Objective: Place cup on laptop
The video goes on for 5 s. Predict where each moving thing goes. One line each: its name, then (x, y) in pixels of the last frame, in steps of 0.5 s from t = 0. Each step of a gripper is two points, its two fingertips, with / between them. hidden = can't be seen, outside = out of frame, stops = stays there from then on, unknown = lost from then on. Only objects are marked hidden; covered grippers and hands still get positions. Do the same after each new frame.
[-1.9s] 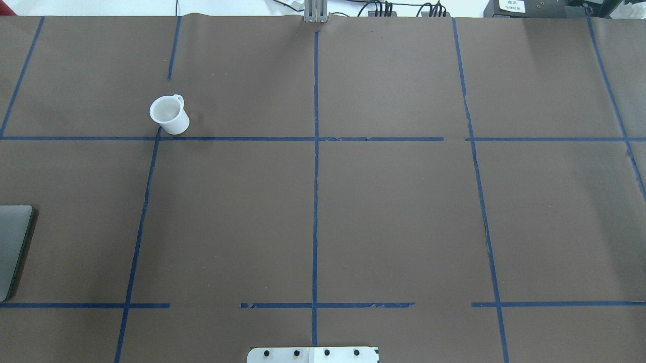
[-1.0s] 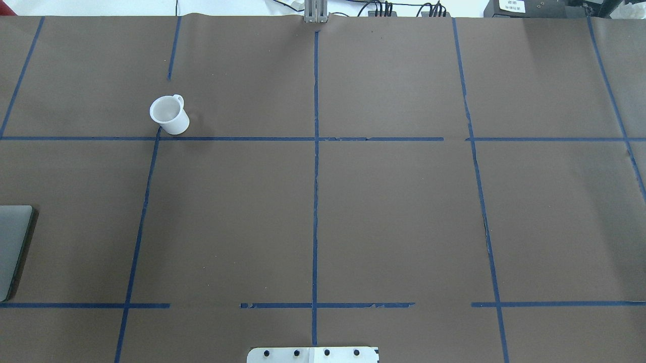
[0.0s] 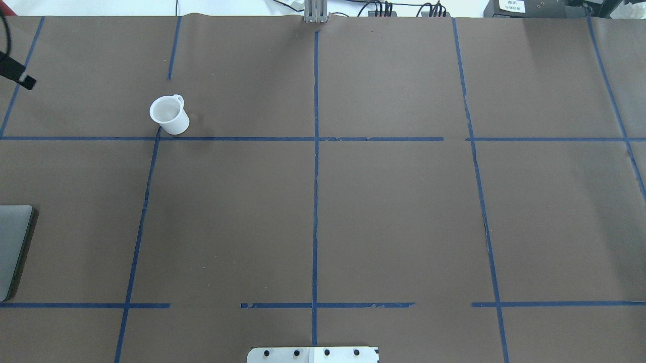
white cup with handle: (170, 115) (170, 115) (170, 115) (170, 115) (170, 116) (170, 117) (171, 119) (163, 108) (128, 96) (103, 97) hidden
black robot gripper: (32, 87)/(0, 79) (125, 96)/(85, 88) (154, 95)/(116, 89) (184, 94)/(147, 90) (191, 96)/(162, 92) (188, 99)/(169, 96) (185, 103)/(177, 101) (177, 93)/(170, 91) (142, 80)/(135, 78) (118, 81)/(111, 79) outside

